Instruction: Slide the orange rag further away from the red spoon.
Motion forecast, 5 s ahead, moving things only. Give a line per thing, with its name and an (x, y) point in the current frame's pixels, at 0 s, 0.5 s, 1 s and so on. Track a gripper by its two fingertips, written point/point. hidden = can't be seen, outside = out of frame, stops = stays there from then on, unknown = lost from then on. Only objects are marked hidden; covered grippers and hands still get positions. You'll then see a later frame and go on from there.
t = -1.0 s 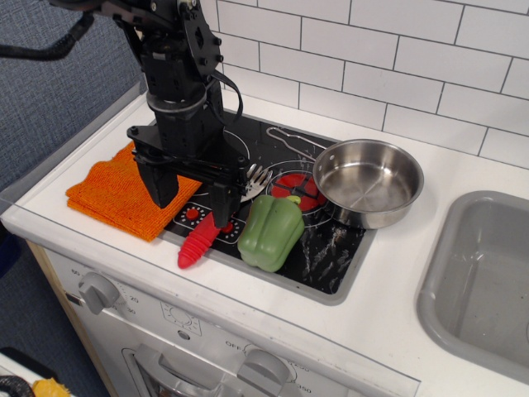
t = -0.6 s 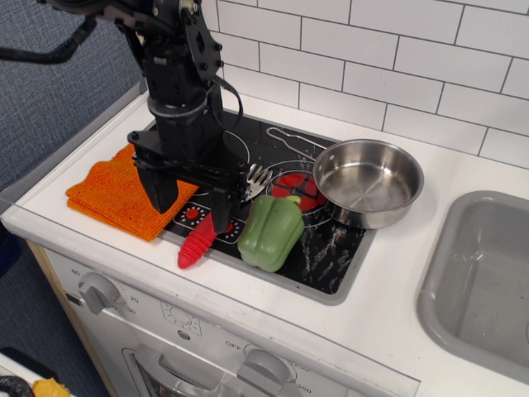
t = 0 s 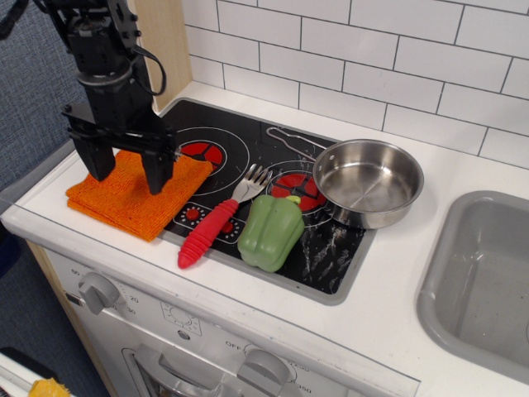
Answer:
orange rag: (139, 187) (139, 187) (150, 177) (179, 152) (207, 127) (220, 126) (229, 127) stops
black robot gripper: (100, 179)/(155, 194) (99, 184)/(151, 198) (115, 179)/(164, 192) (147, 155)/(194, 164) (179, 131)/(225, 136) (197, 113)/(245, 119) (209, 93)/(257, 100) (205, 90)/(253, 98) stops

